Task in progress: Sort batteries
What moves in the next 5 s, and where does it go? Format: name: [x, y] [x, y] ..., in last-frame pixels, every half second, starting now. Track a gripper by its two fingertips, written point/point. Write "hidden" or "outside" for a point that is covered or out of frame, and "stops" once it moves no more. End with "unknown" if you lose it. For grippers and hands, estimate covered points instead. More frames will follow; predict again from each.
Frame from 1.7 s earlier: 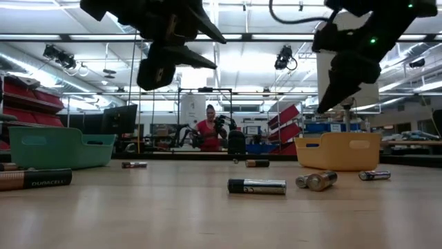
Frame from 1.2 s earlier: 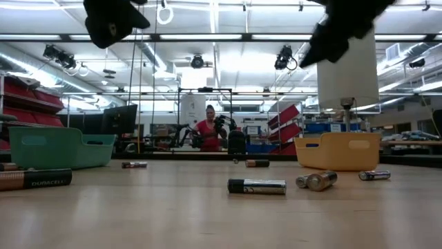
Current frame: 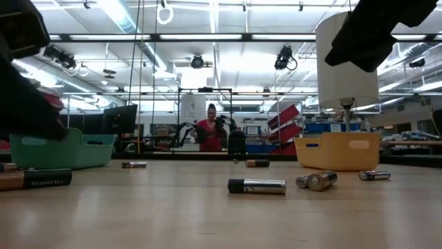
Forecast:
copper and black Duracell battery: [257, 163] [257, 163] [257, 163] [257, 163] [257, 163] [257, 163] [257, 163] [257, 159] [257, 147] [252, 117] [231, 30]
robot's left gripper: [66, 136]/[55, 118] [72, 182]/[66, 177] [62, 196]/[60, 198] [89, 130]/[90, 130] [83, 106]/[86, 106] [86, 101]/[99, 99] [115, 61]/[127, 54] [121, 58]/[132, 49] [121, 58]/[133, 48] [130, 54]/[141, 46] [188, 37]/[196, 26]
robot's right gripper: [335, 47]/[329, 62] [345, 43]/[338, 58] [352, 42]/[345, 55] [347, 39]/[340, 52] [311, 43]/[307, 54] [261, 39]/[260, 49] [262, 113]/[257, 117] [252, 149]/[246, 149] [253, 170]/[252, 170] [250, 126]/[249, 126] [222, 4]/[222, 8]

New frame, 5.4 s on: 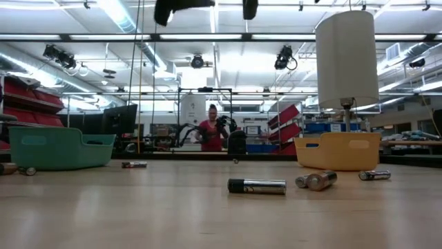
robot's left gripper: [214, 3]/outside outside [207, 1]/outside [103, 87]/[106, 86] [87, 98]/[92, 98] [168, 42]/[174, 29] [182, 41]/[188, 29] [184, 38]/[190, 25] [183, 40]/[190, 28] stops
robot's right gripper: outside outside outside outside/[233, 6] [226, 3]/[227, 9] [288, 45]/[282, 52] [339, 104]/[322, 108] [335, 127]/[302, 135] [350, 167]/[317, 163] [356, 181]/[325, 176] [355, 184]/[327, 180]

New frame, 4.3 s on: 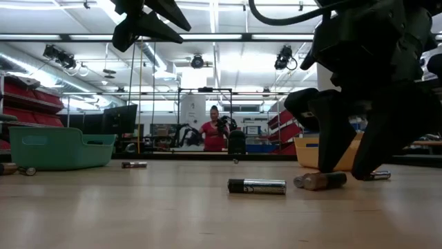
copper and black Duracell battery: [325, 181] [326, 181] [327, 182] hidden hidden hidden hidden hidden hidden [153, 46] hidden
robot's left gripper: [183, 41]/[190, 29] [183, 41]/[190, 29] [182, 41]/[190, 30] [183, 40]/[190, 29] [181, 42]/[188, 28] [193, 30]/[199, 17] [230, 6]/outside outside outside [190, 23]/[193, 19] [68, 130]/[72, 129]
robot's right gripper: [354, 175]/[322, 171] [346, 173]/[317, 170] [343, 179]/[318, 175] [316, 196]/[300, 192] [319, 175]/[311, 175] outside/[249, 4] outside outside outside outside/[234, 0] outside/[231, 4]

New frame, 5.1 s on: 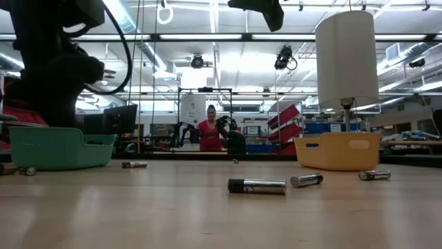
silver and black battery: [257, 187] [257, 187] [257, 187] [257, 187] [257, 187] [282, 152] [308, 116] hidden hidden hidden hidden
robot's left gripper: [62, 134]/[69, 132] [95, 88]/[104, 75] [100, 77]/[109, 62] [96, 76]/[103, 60] [92, 79]/[99, 64] [92, 78]/[100, 62] [119, 66]/[128, 49] [141, 51]/[151, 33] [139, 52]/[149, 34] [137, 53]/[147, 34] [141, 56]/[152, 38]
robot's right gripper: outside/[230, 3] [235, 17]/[232, 32] [222, 81]/[218, 95] [217, 159]/[220, 161] [253, 192]/[252, 191] [253, 187]/[252, 187] [270, 110]/[270, 110] [329, 102]/[332, 102] [341, 60]/[335, 71] [388, 131]/[375, 137] [386, 167]/[364, 166]

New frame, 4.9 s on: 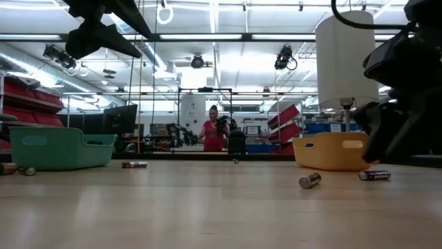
silver and black battery: [374, 176] [365, 152] [355, 129] hidden hidden hidden hidden hidden hidden hidden hidden
silver and black battery: [310, 181] [310, 181] [310, 181] [310, 181] [310, 181] [313, 181] [318, 181] [318, 181] [319, 136] hidden hidden
robot's right gripper: [386, 158]/[364, 159] [378, 193]/[365, 189] [364, 152]/[361, 152] [328, 122]/[328, 122] [324, 76]/[310, 84] [314, 104]/[293, 112] [317, 177]/[292, 176] [309, 203]/[304, 202] [302, 133]/[299, 134] [313, 107]/[312, 106] [284, 76]/[287, 84]

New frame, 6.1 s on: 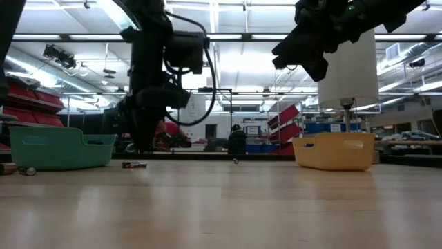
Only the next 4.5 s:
silver and black battery: [134, 165] [137, 165] [154, 166] [179, 168] [205, 170] [234, 174] [254, 170] [268, 167] hidden hidden
robot's left gripper: [138, 148]/[144, 150] [130, 172]/[131, 173] [159, 153]/[159, 153] [190, 110]/[191, 110] [184, 65]/[184, 64] [141, 38]/[142, 37] [125, 23]/[126, 22] [133, 22]/[133, 21] [140, 21]/[140, 20] [144, 21]/[147, 17]
robot's right gripper: [272, 53]/[273, 62] [268, 33]/[268, 43] [272, 41]/[273, 50] [302, 57]/[298, 69] [258, 99]/[251, 109] [224, 150]/[216, 148] [244, 198]/[239, 195] [250, 145]/[249, 146] [303, 112]/[303, 112] [269, 85]/[273, 90]

